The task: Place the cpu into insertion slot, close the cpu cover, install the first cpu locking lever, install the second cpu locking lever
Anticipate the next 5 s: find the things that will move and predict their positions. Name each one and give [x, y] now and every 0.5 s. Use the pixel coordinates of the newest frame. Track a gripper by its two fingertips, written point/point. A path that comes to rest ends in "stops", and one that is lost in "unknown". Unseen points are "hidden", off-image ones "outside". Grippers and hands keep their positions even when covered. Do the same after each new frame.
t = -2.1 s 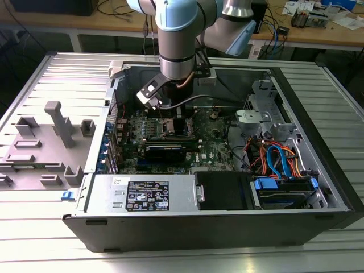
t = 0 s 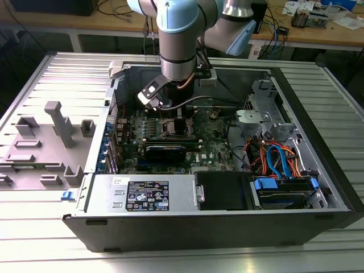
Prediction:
gripper: [179, 134]/[179, 123] [179, 135]/[179, 122] [179, 134]/[179, 121] [179, 133]/[179, 120] [179, 129]/[179, 121] [179, 125]/[179, 125] stops

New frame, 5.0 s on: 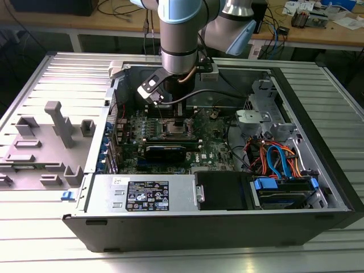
gripper: [179, 125]/[179, 125] [179, 125]/[179, 125] [179, 125]/[179, 125] [179, 120]/[179, 120] [179, 116]/[179, 116] [180, 112]/[180, 112] [182, 112]/[182, 112] [184, 112]/[184, 112] stops

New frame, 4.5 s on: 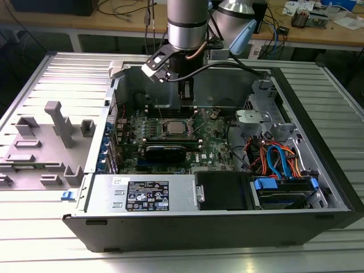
gripper: [184, 112]/[184, 112] [185, 112]/[185, 112] [187, 112]/[187, 112] [188, 111]/[188, 111] [192, 112]/[192, 111] [192, 111]/[192, 110] [194, 111]/[194, 111] [199, 111]/[199, 111] [206, 111]/[206, 111] [211, 112]/[211, 112] [213, 113]/[213, 113]

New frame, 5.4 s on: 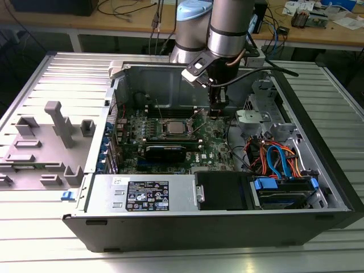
metal CPU socket cover: [198, 121] [198, 121] [198, 121] [198, 121] [198, 121] [197, 120] [195, 119] [195, 118] [193, 118] [191, 118] [187, 120]
gripper: [212, 115]/[212, 115] [212, 117]/[211, 116] [211, 117]/[211, 117] [211, 117]/[211, 117] [211, 117]/[211, 117] [209, 117]/[209, 117] [206, 117]/[206, 117] [204, 117]/[204, 117] [202, 117]/[202, 117] [199, 117]/[199, 117] [196, 117]/[196, 117]

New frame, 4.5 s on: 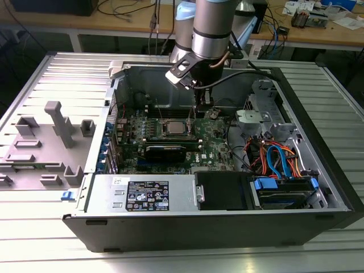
metal CPU socket cover: [191, 118] [187, 120] [183, 123] [179, 125] stops
gripper: [199, 117]/[199, 117] [196, 117]/[196, 117] [194, 118]/[194, 117] [193, 118]/[193, 118] [192, 118]/[192, 118] [189, 119]/[189, 119] [185, 121]/[185, 121] [177, 123]/[177, 123] [171, 124]/[171, 124] [168, 126]/[167, 126] [167, 127]/[167, 127]

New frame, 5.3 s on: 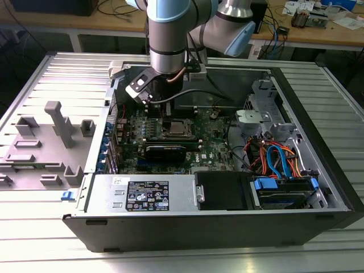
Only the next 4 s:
gripper: [167, 126]/[167, 126] [167, 126]/[167, 126] [167, 126]/[167, 126] [167, 126]/[167, 126] [168, 126]/[168, 126] [171, 126]/[171, 126] [174, 126]/[174, 126] stops

